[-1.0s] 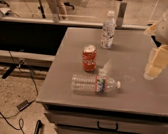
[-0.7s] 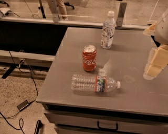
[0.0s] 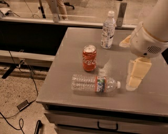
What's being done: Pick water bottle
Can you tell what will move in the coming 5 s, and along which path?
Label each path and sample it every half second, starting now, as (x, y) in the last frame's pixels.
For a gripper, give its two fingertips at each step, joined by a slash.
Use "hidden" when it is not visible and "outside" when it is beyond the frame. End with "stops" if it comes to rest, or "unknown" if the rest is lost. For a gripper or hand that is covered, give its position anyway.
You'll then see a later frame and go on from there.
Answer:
clear water bottle with red-edged label: (95, 83) (95, 83) (95, 83) (95, 83) (95, 83) (95, 84) (94, 85) (90, 82) (89, 81) (90, 80) (93, 81)
robot gripper: (120, 45)/(130, 89) (116, 61)/(133, 113) (115, 76)/(136, 133) (112, 71)/(128, 125) (101, 58)/(112, 98) (100, 59)/(112, 98) (97, 62)/(108, 96) (98, 68)/(104, 90) (98, 71)/(102, 87) (99, 70)/(102, 86) (102, 69)/(108, 87)

